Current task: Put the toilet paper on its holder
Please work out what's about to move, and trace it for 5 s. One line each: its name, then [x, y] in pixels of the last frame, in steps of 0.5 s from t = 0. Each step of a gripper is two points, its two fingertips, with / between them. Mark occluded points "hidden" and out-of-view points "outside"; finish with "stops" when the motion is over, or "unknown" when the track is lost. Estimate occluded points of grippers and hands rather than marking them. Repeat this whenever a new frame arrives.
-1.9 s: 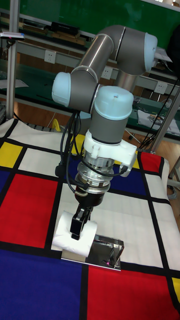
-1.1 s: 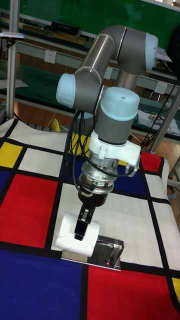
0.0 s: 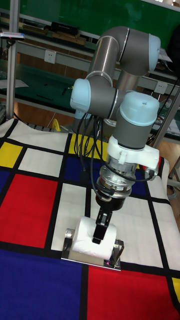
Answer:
white toilet paper roll: [94, 238] [102, 238] [106, 239] [106, 239] [106, 239] [106, 240] [107, 241] [107, 242] [108, 241] [108, 240] [108, 239]
black two-finger gripper: [96, 243]/[99, 231] [105, 243]/[107, 232] [108, 244]/[110, 232] [108, 244]/[110, 232] [108, 244]/[110, 232] [108, 245]/[111, 233] [109, 246]/[111, 234] [110, 247]/[112, 235] [110, 247]/[112, 235] [110, 246]/[112, 234] [110, 245]/[112, 233]

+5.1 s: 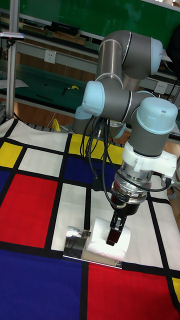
white toilet paper roll: [108, 239] [109, 240] [110, 240] [110, 240] [111, 239] [112, 239] [111, 240] [110, 241] [109, 241] [109, 241] [105, 241]
black two-finger gripper: [110, 245]/[112, 233] [111, 246]/[113, 234] [112, 247]/[113, 235] [112, 247]/[114, 235] [113, 246]/[114, 234] [113, 246]/[115, 233] [112, 246]/[114, 230] [111, 246]/[113, 227] [107, 245]/[111, 224] [98, 242]/[103, 222] [88, 238]/[94, 219]

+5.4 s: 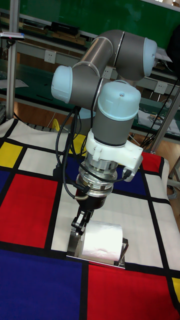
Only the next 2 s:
black two-finger gripper: [79, 234]/[87, 217] [75, 234]/[84, 217] [70, 234]/[81, 216] [62, 233]/[73, 215] [51, 231]/[62, 214]

